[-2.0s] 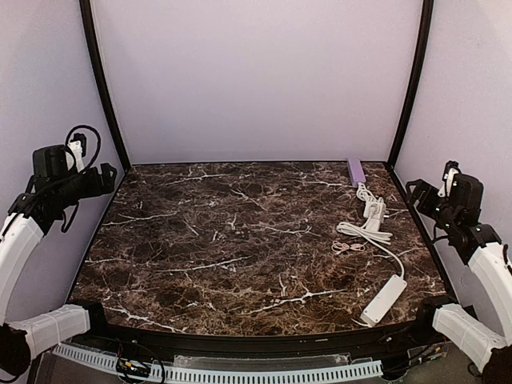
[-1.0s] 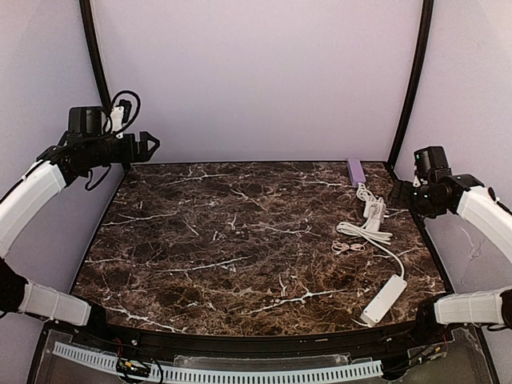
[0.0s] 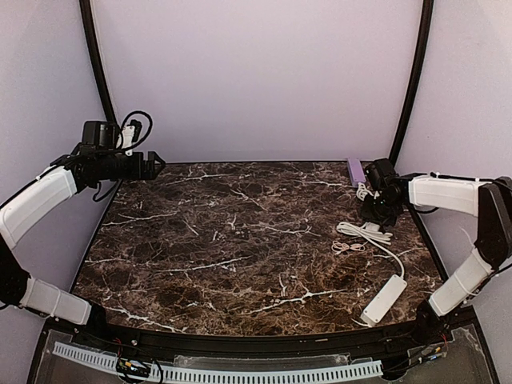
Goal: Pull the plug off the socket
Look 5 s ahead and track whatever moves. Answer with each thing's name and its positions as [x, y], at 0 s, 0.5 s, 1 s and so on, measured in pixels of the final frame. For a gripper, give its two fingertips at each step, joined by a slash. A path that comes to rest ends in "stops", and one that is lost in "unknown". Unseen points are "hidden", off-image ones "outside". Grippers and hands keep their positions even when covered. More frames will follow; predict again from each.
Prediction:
coiled pink cable: [348, 248] [348, 248] [348, 248] [347, 248] [343, 250] [338, 255] stops
robot's right gripper: [367, 217]/[375, 220] [368, 216]/[371, 218] [370, 217]/[371, 217] [370, 218]/[370, 218] [365, 222]/[366, 222] [348, 225]/[348, 225] [342, 224]/[354, 227] [349, 230]/[357, 233] [360, 228]/[367, 232] [359, 229]/[363, 231] [360, 229]/[360, 229]

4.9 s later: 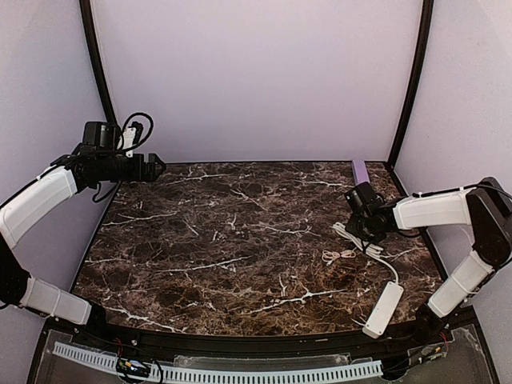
white power strip: [383, 309] [382, 309] [371, 306] [359, 310] [349, 313] stops
purple power strip: [361, 173] [362, 174] [355, 185] [325, 198] [300, 206] [294, 207] stops
white cube socket: hidden [356, 213] [309, 218] [271, 239] [244, 258] stops
coiled pink cable: [338, 257] [329, 257] [291, 270] [256, 293] [231, 314] [225, 318] stops
robot's left gripper: [140, 166]/[166, 167] [140, 166]/[166, 167] [140, 167]/[166, 167] [141, 168]/[167, 168] [143, 168]/[169, 169] [162, 178]/[187, 181] [204, 254]/[223, 255] [224, 267]/[238, 267] [228, 267]/[239, 267] [229, 265]/[237, 265] [233, 266]/[237, 266]
robot's right gripper: [360, 229]/[360, 229] [346, 224]/[346, 224] [299, 233]/[299, 233] [249, 265]/[249, 265] [224, 285]/[231, 280] [241, 236]/[268, 222] [288, 232]/[317, 228] [292, 235]/[321, 234] stops

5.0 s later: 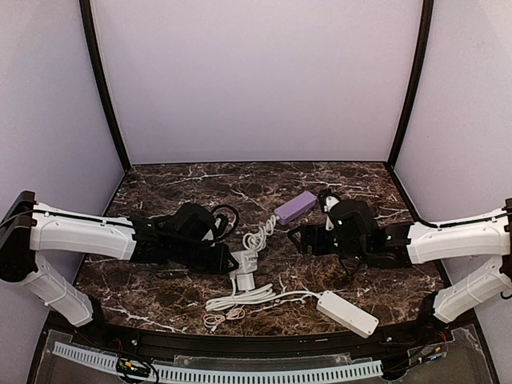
white power strip: [347, 314] [340, 315] [328, 316] [326, 317] stops
purple power strip: [294, 207] [296, 206] [296, 211] [297, 210] [298, 210] [299, 211] [299, 211] [299, 211] [299, 211] [302, 209] [305, 206]
white cube socket: [244, 262] [245, 249] [245, 251] [245, 254] [246, 258] [247, 264] [247, 268] [247, 268] [247, 268] [247, 257] [247, 241]
white charger plug: [246, 281] [241, 270] [233, 270] [232, 271] [233, 275] [234, 280] [234, 283] [234, 283] [234, 283] [236, 273] [238, 259]
coiled pink cable: [224, 318] [220, 311] [202, 306] [199, 305] [196, 304] [194, 302] [194, 298] [194, 298] [194, 298] [199, 292] [204, 288]
robot's left gripper: [233, 266]/[237, 266] [232, 250]/[235, 251] [232, 246]/[234, 248] [230, 248]/[232, 250] [231, 247]/[233, 249] [233, 249]/[234, 251] [230, 240]/[244, 257] [217, 264]/[229, 275] [228, 271]/[231, 275] [233, 264]/[236, 266] [232, 246]/[235, 247]
robot's right gripper: [292, 233]/[321, 231] [275, 226]/[301, 228] [251, 239]/[273, 244] [242, 245]/[260, 250] [243, 244]/[257, 251] [248, 244]/[251, 246] [250, 241]/[256, 243] [259, 236]/[273, 240] [263, 238]/[278, 242] [270, 244]/[294, 249] [254, 258]/[278, 263]

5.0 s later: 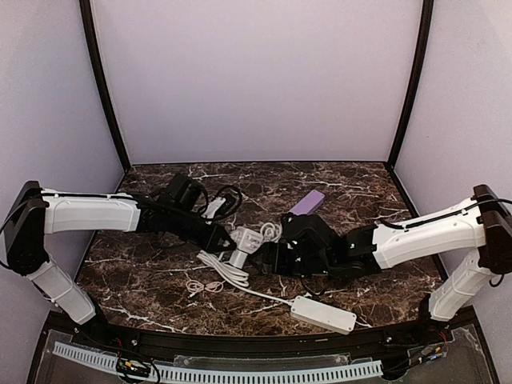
coiled pink cable: [205, 287] [206, 286] [206, 286] [207, 286] [207, 286] [209, 286] [212, 286] [214, 285] [213, 285] [216, 284] [220, 282]
robot's right gripper: [253, 260]/[277, 265] [244, 252]/[263, 258] [245, 249]/[261, 255] [242, 247]/[259, 253] [244, 246]/[258, 251] [245, 246]/[259, 250] [245, 247]/[260, 248] [245, 246]/[259, 245] [247, 247]/[262, 249] [251, 247]/[265, 248] [250, 244]/[264, 242]

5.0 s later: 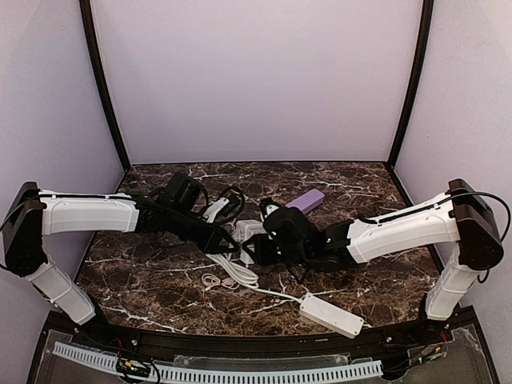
white power strip: [331, 315] [331, 315] [333, 316] [335, 316] [335, 316] [335, 316] [335, 316] [338, 317] [343, 318] [349, 320] [351, 321]
white cube socket: [250, 233] [250, 234] [254, 233] [255, 231] [257, 231] [258, 231] [256, 229] [255, 230] [258, 235] [260, 241] [261, 243]
white charger plug: [247, 255] [247, 255] [250, 256] [253, 254] [253, 254] [253, 254] [253, 252] [255, 253] [259, 257] [262, 262] [264, 264]
coiled pink cable: [220, 282] [220, 282] [222, 281] [225, 279] [225, 279] [225, 279] [226, 278] [232, 279] [237, 284] [242, 289] [244, 291]
robot's left gripper: [236, 248]/[238, 249] [238, 246]/[240, 247] [243, 243]/[245, 246] [240, 248]/[242, 250] [241, 246]/[243, 248] [242, 246]/[243, 248] [239, 247]/[240, 249] [239, 247]/[249, 261] [240, 237]/[249, 244] [243, 244]/[251, 245] [242, 240]/[249, 241]
robot's right gripper: [250, 244]/[264, 242] [251, 243]/[265, 243] [256, 241]/[270, 242] [255, 243]/[269, 239] [256, 240]/[270, 240] [257, 242]/[271, 242] [255, 240]/[269, 237] [255, 238]/[269, 234] [257, 245]/[270, 240] [259, 252]/[272, 247] [259, 252]/[272, 248]

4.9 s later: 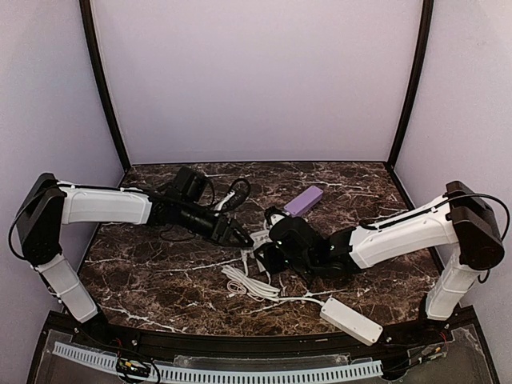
white power strip: [351, 321] [351, 321] [351, 321] [351, 321] [351, 321] [343, 320] [337, 319] [337, 319] [337, 319] [339, 320] [341, 321]
white cube socket: [262, 243] [261, 244] [261, 244] [261, 245] [261, 245] [257, 241] [254, 238] [253, 238] [253, 238] [253, 243] [251, 246]
white charger plug: [264, 264] [263, 265] [263, 265] [263, 265] [262, 266] [256, 261] [250, 258] [250, 258] [250, 258] [253, 261] [253, 264]
coiled pink cable: [244, 291] [244, 291] [244, 291] [244, 291] [243, 292] [234, 289] [227, 286] [227, 286] [226, 286] [230, 288] [232, 290]
robot's left gripper: [243, 242]/[251, 243] [238, 236]/[245, 236] [241, 249]/[248, 247] [245, 252]/[250, 251] [247, 253]/[250, 252] [241, 246]/[244, 246] [238, 241]/[242, 242] [237, 241]/[241, 242] [237, 241]/[241, 242] [233, 236]/[247, 238] [236, 242]/[251, 242]
robot's right gripper: [259, 252]/[272, 248] [258, 253]/[271, 249] [258, 253]/[271, 249] [257, 254]/[270, 249] [259, 255]/[272, 251] [260, 254]/[283, 249] [250, 253]/[274, 250] [247, 259]/[265, 259] [248, 262]/[251, 262] [254, 268]/[257, 267] [252, 268]/[255, 267]

